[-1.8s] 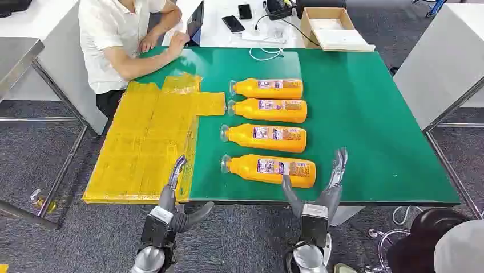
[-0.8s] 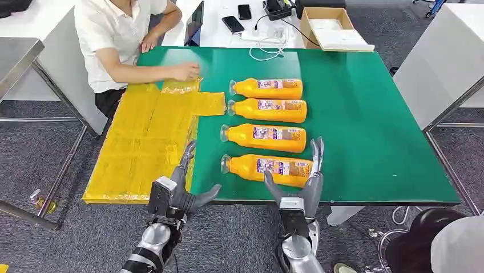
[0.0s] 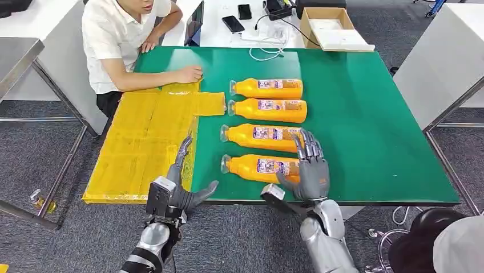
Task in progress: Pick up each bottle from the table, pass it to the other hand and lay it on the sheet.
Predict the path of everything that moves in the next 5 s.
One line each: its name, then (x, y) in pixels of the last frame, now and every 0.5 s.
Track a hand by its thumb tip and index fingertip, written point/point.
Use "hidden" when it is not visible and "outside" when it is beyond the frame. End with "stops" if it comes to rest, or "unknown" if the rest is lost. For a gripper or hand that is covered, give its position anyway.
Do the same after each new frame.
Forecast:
left robot hand: (217, 182)/(191, 136) (220, 181)/(194, 136) (224, 181)/(197, 135) (226, 180)/(199, 134) (227, 178)/(200, 133) (229, 178)/(202, 134) (230, 181)/(206, 136) (233, 185)/(214, 141) (233, 185)/(213, 141) (229, 183)/(207, 140) (224, 182)/(200, 142)
right robot hand: (278, 173)/(294, 135) (280, 180)/(293, 140) (281, 187)/(292, 146) (280, 189)/(290, 149) (278, 189)/(287, 151) (279, 186)/(287, 152) (284, 183)/(289, 151) (289, 180)/(292, 151) (292, 181)/(295, 151) (291, 185)/(291, 154) (286, 192)/(282, 158)

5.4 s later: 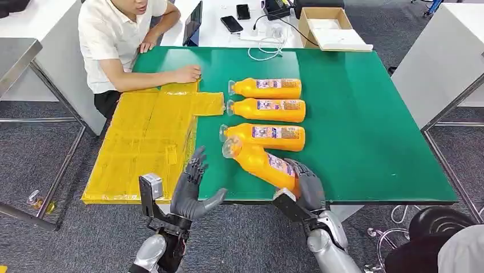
orange juice bottle: (264, 165) (240, 168) (217, 171) (198, 171) (186, 165) (179, 159) (172, 149) (158, 132) (163, 140) (165, 144) (167, 153)
left robot hand: (225, 190)/(203, 148) (224, 189)/(205, 146) (223, 187)/(206, 144) (220, 182)/(203, 139) (212, 173)/(195, 138) (208, 166)/(190, 141) (199, 158)/(176, 134) (175, 145)/(144, 121) (173, 157)/(165, 125) (175, 161)/(169, 129) (177, 168)/(180, 133)
right robot hand: (286, 193)/(285, 158) (263, 195)/(262, 158) (239, 198)/(239, 158) (222, 197)/(219, 156) (215, 195)/(205, 151) (212, 197)/(198, 148) (213, 203)/(207, 151) (219, 216)/(231, 154) (238, 210)/(252, 154) (238, 212)/(252, 154) (238, 208)/(248, 155)
operator's left hand with red bracelet: outside outside outside outside outside outside outside (446, 54)/(417, 62) (395, 81)/(374, 89) (399, 89)/(378, 97) (439, 69)/(404, 79)

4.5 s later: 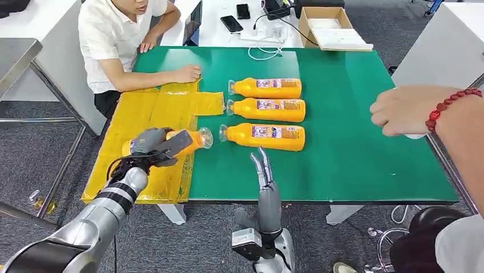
orange juice bottle: (165, 144) (167, 153) (169, 160) (169, 160) (169, 160) (169, 160) (169, 160) (169, 98) (172, 78) (174, 72) (174, 72)
orange juice bottle: (265, 136) (265, 136) (265, 136) (265, 136) (267, 140) (276, 159) (279, 163) stops
left robot hand: (175, 161)/(169, 129) (177, 168)/(180, 133) (185, 173)/(192, 135) (202, 167)/(192, 126) (191, 164)/(170, 122) (173, 194)/(134, 153) (179, 194)/(137, 153) (186, 190)/(147, 148) (186, 187)/(147, 146) (184, 187)/(147, 146) (187, 187)/(153, 145)
right robot hand: (238, 212)/(252, 154) (238, 208)/(248, 155) (239, 205)/(247, 156) (248, 205)/(255, 156) (260, 203)/(271, 155) (268, 202)/(304, 158) (269, 203)/(294, 163) (273, 199)/(282, 160) (279, 194)/(284, 156) (287, 187)/(292, 150) (296, 182)/(304, 143)
seated person's left hand (as seen in image): (197, 67)/(201, 70) (197, 68)/(201, 71) (197, 68)/(201, 71) (202, 81)/(208, 86) (218, 114)/(225, 121) (239, 142)/(242, 150) (216, 144)/(210, 160) (193, 91)/(193, 101) (196, 81)/(200, 87) (203, 85)/(209, 89) (203, 85)/(209, 89)
operator's left hand with red bracelet: (399, 89)/(378, 97) (439, 69)/(404, 79) (473, 48)/(434, 61) (479, 32)/(461, 50) outside outside outside (463, 38)/(479, 32) (454, 36)/(464, 24) (441, 35)/(445, 17) (418, 45)/(421, 29)

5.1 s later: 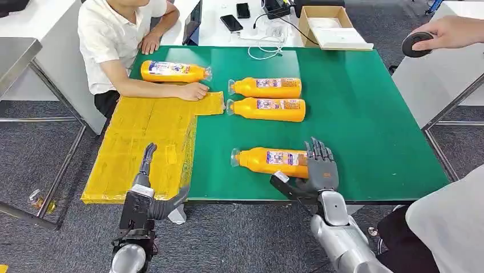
orange juice bottle: (280, 162) (279, 160) (278, 159) (272, 159) (267, 159) (258, 158) (231, 158) (203, 164) (181, 174) stops
left robot hand: (188, 186)/(154, 145) (192, 183)/(159, 140) (194, 181)/(163, 137) (196, 185)/(167, 144) (198, 190)/(171, 151) (200, 194)/(176, 157) (204, 196)/(181, 159) (204, 195)/(183, 154) (200, 186)/(178, 138) (198, 185)/(176, 137) (197, 182)/(182, 143)
right robot hand: (298, 181)/(306, 142) (298, 178)/(308, 140) (299, 177)/(304, 146) (297, 179)/(299, 147) (294, 182)/(295, 149) (285, 183)/(286, 151) (256, 184)/(261, 149) (229, 190)/(234, 152) (207, 202)/(209, 162) (204, 203)/(206, 163) (200, 201)/(204, 164)
operator's left hand with red bracelet: (413, 48)/(416, 32) (402, 67)/(401, 52) (398, 77)/(395, 63) (416, 62)/(408, 53) (434, 46)/(421, 44) (452, 41)/(433, 43) (470, 79)/(445, 77) (476, 120)/(445, 114) (474, 158)/(439, 143) (482, 147)/(449, 136) (482, 132)/(461, 130)

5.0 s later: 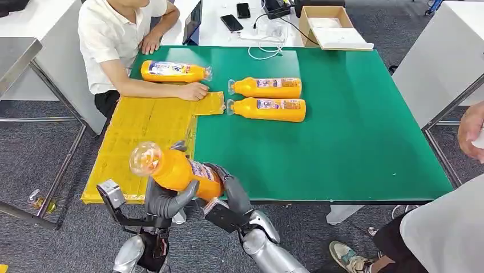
orange juice bottle: (178, 173) (156, 166) (134, 159) (134, 158) (162, 164) (167, 164) (171, 166) (172, 167) stops
left robot hand: (197, 182)/(182, 143) (177, 172)/(153, 144) (157, 163)/(124, 146) (153, 166)/(128, 146) (169, 183)/(174, 146) (172, 183)/(181, 148) (183, 182)/(191, 142) (184, 174)/(177, 133) (181, 165)/(158, 123) (178, 156)/(138, 113) (169, 167)/(126, 119)
right robot hand: (200, 201)/(204, 164) (218, 198)/(222, 160) (235, 194)/(240, 157) (247, 191)/(252, 153) (250, 189)/(251, 148) (250, 189)/(250, 148) (247, 190)/(249, 151) (251, 190)/(262, 151) (257, 190)/(279, 149) (263, 189)/(296, 148) (273, 182)/(322, 146)
seated person's left hand (as seen in image): (203, 84)/(209, 88) (203, 84)/(209, 88) (203, 84)/(209, 88) (203, 84)/(209, 88) (203, 84)/(209, 88) (203, 85)/(209, 89) (203, 86)/(209, 91) (204, 86)/(210, 91) (204, 86)/(210, 90) (204, 85)/(210, 89) (224, 91)/(228, 100)
operator's left hand with red bracelet: (482, 132)/(461, 130) (482, 102)/(460, 104) (481, 72)/(459, 79) (454, 59)/(432, 66) (395, 69)/(374, 72) (386, 78)/(366, 85) (407, 72)/(382, 81) outside outside outside outside
operator's right hand: outside outside outside outside outside (483, 76)/(476, 78) (483, 74)/(465, 78) outside outside outside outside

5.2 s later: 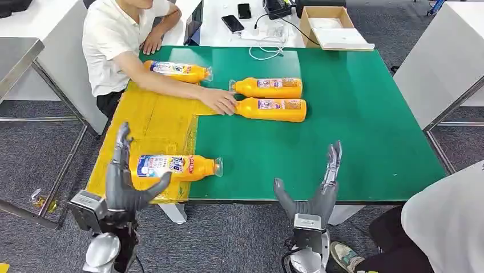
orange juice bottle: (174, 168) (175, 168) (175, 168) (160, 109) (163, 84) stops
orange juice bottle: (268, 110) (280, 156) (283, 162) (283, 162) (283, 161) (282, 160) (282, 158) (281, 157) (279, 157) (273, 155) (268, 153)
left robot hand: (169, 173)/(126, 123) (176, 192)/(137, 140) (175, 195)/(134, 141) (174, 184)/(134, 136) (177, 182)/(139, 137) (184, 181)/(149, 136) (190, 181)/(159, 134) (196, 179)/(167, 132) (200, 175)/(171, 128) (200, 178)/(171, 132) (197, 183)/(169, 139)
right robot hand: (277, 179)/(331, 146) (279, 177)/(334, 146) (277, 179)/(323, 145) (283, 185)/(297, 148) (294, 185)/(303, 150) (299, 181)/(308, 146) (303, 177)/(314, 143) (305, 174)/(315, 142) (302, 174)/(310, 143) (300, 175)/(303, 144) (299, 176)/(298, 145)
seated person's left hand (as seen in image): (234, 94)/(237, 105) (247, 146)/(250, 155) (211, 149)/(205, 163) (186, 102)/(182, 112) (187, 72)/(185, 80) (181, 64)/(182, 72) (175, 57)/(179, 64) (174, 64)/(180, 70) (180, 93)/(186, 98) (183, 103)/(188, 108) (182, 103)/(188, 107)
operator's left hand with red bracelet: outside outside (479, 39)/(458, 26) (456, 40)/(442, 26) (437, 40)/(429, 25) (424, 52)/(418, 37) (410, 64)/(406, 48) (404, 67)/(402, 52) (407, 59)/(408, 43) (442, 44)/(431, 38) (476, 33)/(452, 36)

